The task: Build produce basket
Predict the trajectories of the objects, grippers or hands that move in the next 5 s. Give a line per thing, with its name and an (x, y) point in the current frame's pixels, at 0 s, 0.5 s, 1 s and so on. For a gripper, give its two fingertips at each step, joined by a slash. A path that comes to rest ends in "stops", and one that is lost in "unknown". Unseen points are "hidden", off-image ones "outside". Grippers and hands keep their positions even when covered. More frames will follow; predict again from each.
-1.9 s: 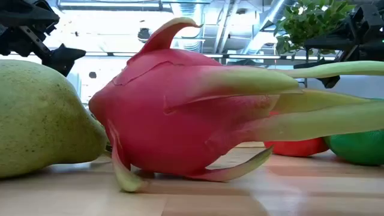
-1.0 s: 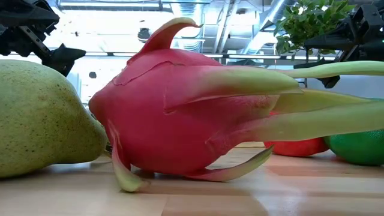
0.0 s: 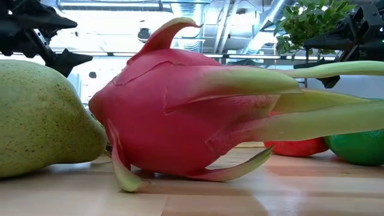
robot's left gripper: (90, 58)/(76, 28) (91, 65)/(89, 31) (95, 69)/(97, 39) (93, 71)/(97, 45) (97, 34)/(91, 5) outside outside outside outside outside outside
robot's right gripper: (302, 48)/(293, 71) (301, 46)/(293, 71) (299, 41)/(294, 74) (298, 43)/(295, 77) outside/(295, 33) (319, 10)/(327, 42) (290, 38)/(308, 67) (288, 3)/(307, 36) (284, 5)/(307, 33) (280, 83)/(296, 87) (278, 106)/(295, 107)

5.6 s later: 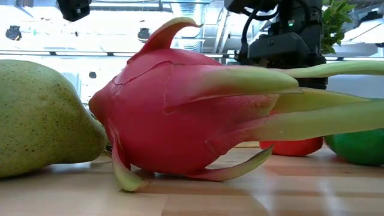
red bell pepper: (291, 127) (267, 68) (243, 26) hidden hidden hidden hidden hidden hidden hidden hidden
robot's left gripper: outside outside outside (111, 6)/outside (108, 16)/outside (108, 17)/outside (108, 18)/outside (104, 20)/outside (103, 24)/outside (99, 30)/outside (98, 31)/outside
robot's right gripper: (280, 130)/(295, 130) (268, 91)/(280, 100) outside/(240, 8) (220, 47)/(233, 56) (219, 104)/(231, 106) (221, 112)/(234, 112) (221, 105)/(239, 106) (197, 26)/(213, 45) outside/(227, 11) outside/(277, 28) (257, 34)/(268, 92)

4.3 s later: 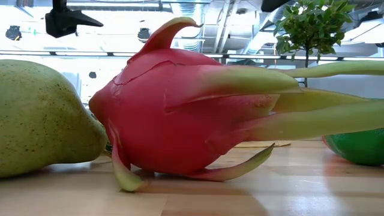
pink dragon fruit: (196, 112) (194, 111) (192, 111) (191, 110) (194, 80) (204, 30) (218, 21) (203, 61) (196, 86) (203, 107) (207, 114)
robot's left gripper: (102, 25)/outside (98, 31)/outside (97, 33)/outside (98, 34)/(105, 0) (97, 34)/(105, 1) (98, 35)/(106, 2) (98, 35)/(107, 3) (98, 38)/(107, 7) (98, 39)/(109, 9) (99, 41)/(111, 13) (99, 41)/(112, 13)
robot's right gripper: outside/(265, 15) (274, 8)/(281, 75) (249, 94)/(262, 125) (242, 164)/(259, 166) (243, 151)/(244, 151) (235, 30)/(236, 32) (225, 37)/(226, 38) (217, 80)/(218, 81) (212, 95)/(213, 95) (217, 104)/(216, 103) (223, 103)/(222, 99)

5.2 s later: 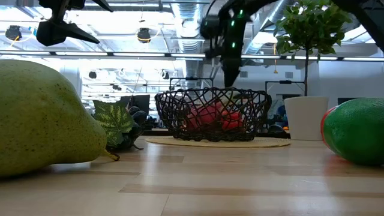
red tomato: (347, 129) (347, 129) (347, 129) (347, 129) (344, 129) hidden (284, 61) (261, 67) (245, 101) (245, 110) (244, 119)
green lime: (365, 132) (365, 132) (365, 132) (365, 132) (362, 132) (353, 132) (349, 132) stops
robot's right gripper: (226, 89)/(226, 86) (260, 25)/(267, 37) (346, 43)/(354, 57) (348, 93)/(352, 100) (343, 126)/(339, 122) (328, 126)/(328, 122) (311, 90)/(315, 94) (243, 43)/(254, 51) (236, 94)/(248, 96) (236, 102)/(247, 104) (235, 102)/(249, 104)

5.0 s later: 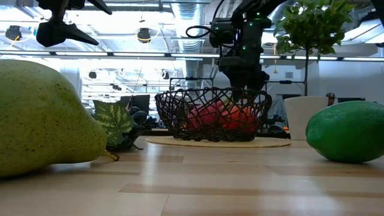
green lime: (349, 132) (349, 132) (349, 132) (349, 132) (342, 130) (303, 89) (252, 62) (228, 88) (218, 100) (220, 102) (218, 110)
robot's right gripper: (235, 102)/(249, 104) (236, 60)/(249, 73) (334, 43)/(320, 66) (352, 109)/(327, 119) (367, 154)/(335, 150) (304, 91)/(297, 103) (230, 54)/(239, 65) (208, 94)/(217, 100) (211, 107)/(218, 111) (212, 107)/(219, 112) (220, 109)/(226, 113)

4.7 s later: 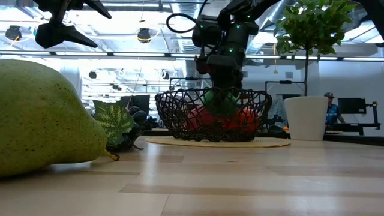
green lime: (220, 103) (216, 115) (215, 121) stops
red apple: hidden hidden hidden hidden hidden hidden hidden (258, 42) (201, 63) (193, 94) (187, 113)
robot's left gripper: (98, 45)/(110, 19) (97, 45)/(110, 19) (97, 46)/(110, 20) (94, 50)/(107, 25) (92, 52)/(106, 27) (90, 53)/(104, 30) (90, 54)/(104, 30) (90, 54)/(104, 30) (88, 56)/(103, 34) stops
robot's right gripper: (214, 107)/(220, 112) (222, 109)/(226, 113) (222, 97)/(226, 103) (294, 21)/(301, 48) outside outside outside (231, 6)/(234, 29) (189, 61)/(196, 67) (186, 102)/(192, 103) (181, 93)/(189, 93)

